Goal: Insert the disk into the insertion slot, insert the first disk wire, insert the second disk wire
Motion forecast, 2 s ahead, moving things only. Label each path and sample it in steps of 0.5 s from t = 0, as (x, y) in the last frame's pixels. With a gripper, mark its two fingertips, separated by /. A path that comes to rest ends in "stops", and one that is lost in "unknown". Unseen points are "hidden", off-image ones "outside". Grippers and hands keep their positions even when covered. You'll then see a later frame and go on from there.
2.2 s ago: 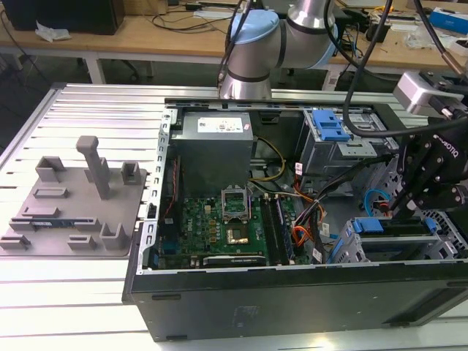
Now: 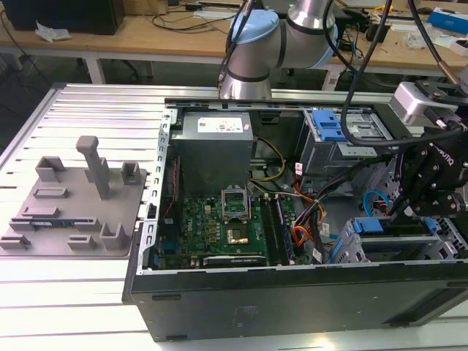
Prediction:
gripper: (396, 218)/(398, 222) (394, 206)/(403, 222) (404, 193)/(414, 208) (408, 192)/(412, 198) (408, 191)/(408, 191)

